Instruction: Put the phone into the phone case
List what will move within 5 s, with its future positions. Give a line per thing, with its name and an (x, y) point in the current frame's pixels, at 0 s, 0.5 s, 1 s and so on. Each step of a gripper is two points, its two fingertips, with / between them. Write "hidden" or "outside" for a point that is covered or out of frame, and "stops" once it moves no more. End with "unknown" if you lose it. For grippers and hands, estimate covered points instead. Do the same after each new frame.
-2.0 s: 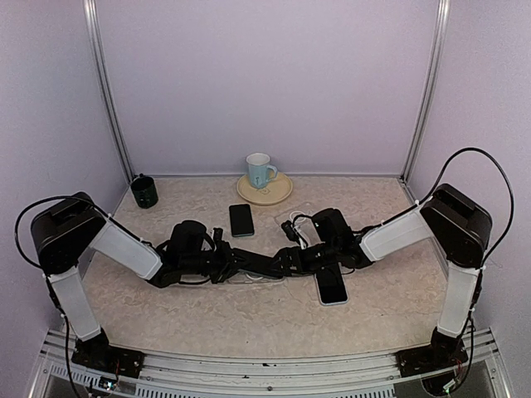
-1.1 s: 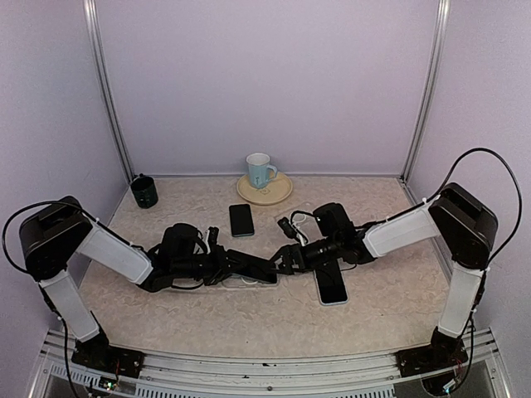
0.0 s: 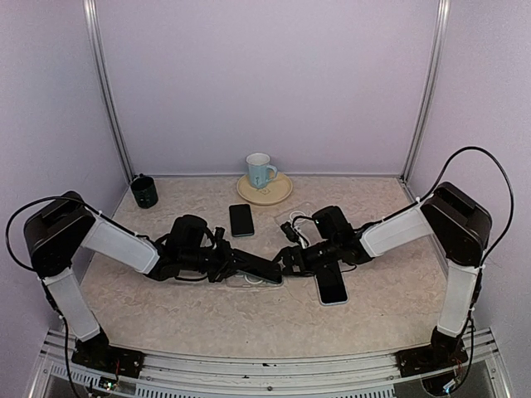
clear phone case with white ring: (254, 279) (255, 279) (256, 278) (256, 279) (257, 280) (258, 281) (259, 282) (258, 284) (260, 284) stops
robot's right gripper: (266, 272)/(283, 273) (265, 271)/(282, 273) (265, 269)/(283, 271) (265, 270)/(284, 271) (271, 263)/(288, 265) (272, 266)/(289, 267) (272, 267)/(289, 268) (275, 267)/(293, 268) (275, 267)/(293, 269) (274, 271)/(292, 273) (272, 271)/(290, 273)

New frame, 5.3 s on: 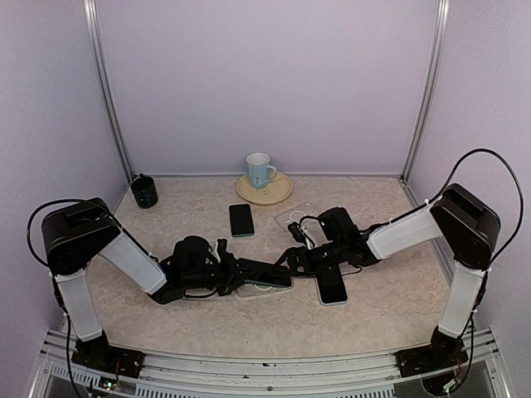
robot's left gripper: (255, 272)/(256, 271) (251, 270)/(252, 269) (251, 270)/(252, 269) (250, 270)/(251, 268) (250, 269)/(251, 267) (254, 261)/(255, 260) (254, 263)/(255, 262) (249, 266)/(250, 264) (254, 268)/(255, 267) (257, 271)/(258, 270) (259, 271)/(260, 270)
robot's right gripper: (271, 271)/(290, 273) (272, 276)/(292, 275) (270, 279)/(291, 277) (266, 283)/(287, 279) (270, 278)/(291, 276) (281, 269)/(300, 269) (275, 266)/(289, 270) (278, 265)/(294, 269) (281, 270)/(299, 273) (277, 277)/(295, 278) (276, 276)/(295, 278)

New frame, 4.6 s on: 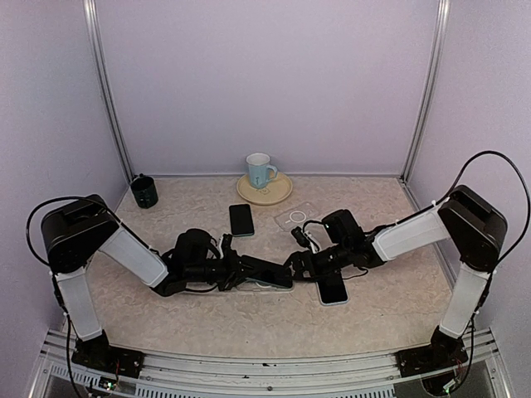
robot's left gripper: (257, 271)/(259, 270) (259, 271)/(260, 270) (257, 273)/(258, 272) (256, 275)/(257, 272) (248, 279)/(253, 274) (254, 270)/(255, 269) (255, 271)/(256, 270) (254, 274)/(255, 272) (251, 276)/(252, 275) (249, 279)/(249, 278) (251, 275)/(251, 274)

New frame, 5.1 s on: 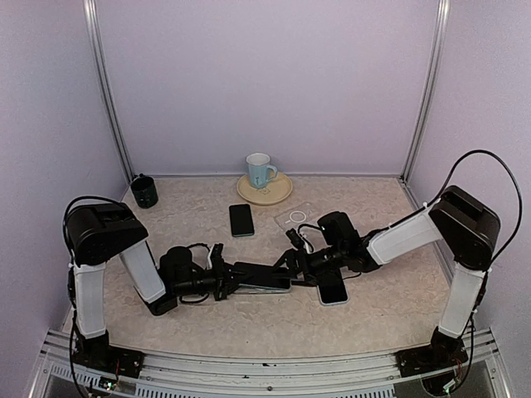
black phone: (262, 276) (265, 270) (266, 263) (266, 258) (267, 256) (271, 248) (273, 245) (274, 246) (274, 248) (276, 247) (278, 241)
clear phone case with white ring: (261, 283) (264, 276) (266, 269) (266, 265) (267, 260) (271, 251) (273, 248) (274, 249) (274, 250) (276, 248) (278, 243)
robot's left gripper: (252, 276)/(252, 275) (254, 270)/(255, 269) (256, 264)/(257, 263) (256, 261)/(257, 259) (250, 260)/(252, 253) (232, 247)/(238, 239) (235, 242)/(241, 235) (252, 247)/(254, 243) (255, 245)/(255, 244) stops
robot's right gripper: (268, 275)/(285, 282) (267, 273)/(279, 282) (269, 273)/(274, 278) (271, 269)/(273, 273) (272, 267)/(273, 268) (276, 259)/(277, 260) (281, 256)/(281, 256) (281, 259)/(281, 260) (283, 260)/(282, 260) (288, 255)/(285, 254) (289, 253)/(288, 253)

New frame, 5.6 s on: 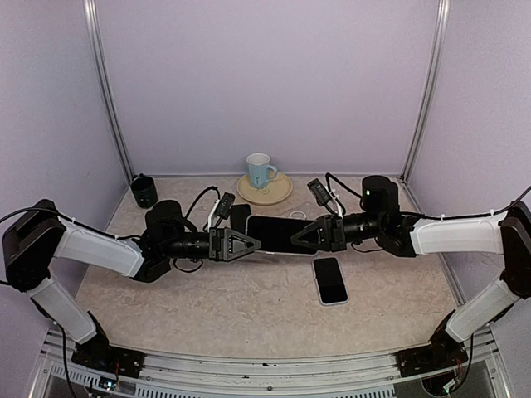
black phone: (281, 235) (283, 233) (285, 233) (286, 240) (285, 251) (285, 257) (285, 262) (282, 258) (274, 239) (270, 225) (275, 222)
clear phone case with white ring: (281, 236) (283, 234) (285, 233) (286, 240) (285, 252) (285, 257) (285, 263) (282, 259) (274, 240) (270, 226) (275, 223)
robot's left gripper: (259, 247)/(260, 245) (268, 248)/(268, 247) (267, 248)/(268, 246) (253, 238)/(255, 238) (261, 239)/(264, 242) (272, 250)/(275, 253) (273, 256)/(274, 257) (272, 255)/(273, 255) (258, 239)/(259, 239) (252, 224)/(252, 224) (261, 228)/(261, 227)
robot's right gripper: (292, 239)/(292, 239) (293, 237)/(293, 236) (295, 236)/(295, 235) (299, 243)/(298, 242) (295, 255)/(294, 255) (295, 259)/(294, 259) (296, 265)/(294, 264) (299, 248)/(295, 244) (303, 231)/(303, 228) (302, 225)/(303, 224) (297, 220)/(297, 220)

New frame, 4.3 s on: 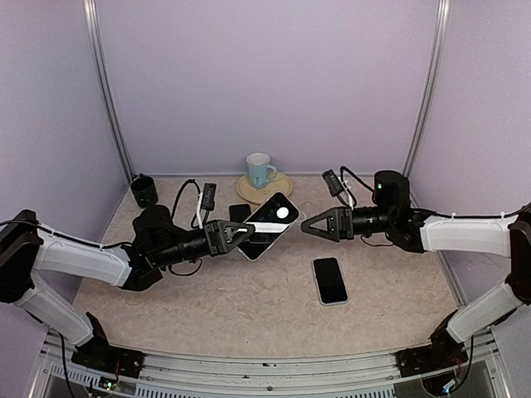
black phone: (268, 226) (273, 223) (276, 223) (276, 227) (277, 239) (279, 252) (281, 260) (282, 269) (280, 279) stops
clear phone case with white ring: (268, 227) (273, 224) (276, 224) (276, 228) (277, 240) (279, 253) (281, 261) (282, 270) (280, 280) stops
robot's left gripper: (252, 227)/(253, 227) (257, 224)/(258, 224) (263, 230)/(264, 230) (265, 229)/(267, 228) (271, 237)/(273, 237) (278, 249)/(278, 249) (282, 254)/(283, 254) (278, 268)/(279, 267) (278, 278)/(280, 276) (280, 278)/(282, 277) (282, 279)/(286, 275)
robot's right gripper: (303, 227)/(304, 225) (299, 221)/(299, 221) (294, 217)/(293, 218) (291, 219)/(290, 220) (292, 231)/(291, 231) (295, 241)/(294, 241) (297, 239)/(297, 238) (307, 231)/(315, 233) (309, 230)/(320, 232) stops

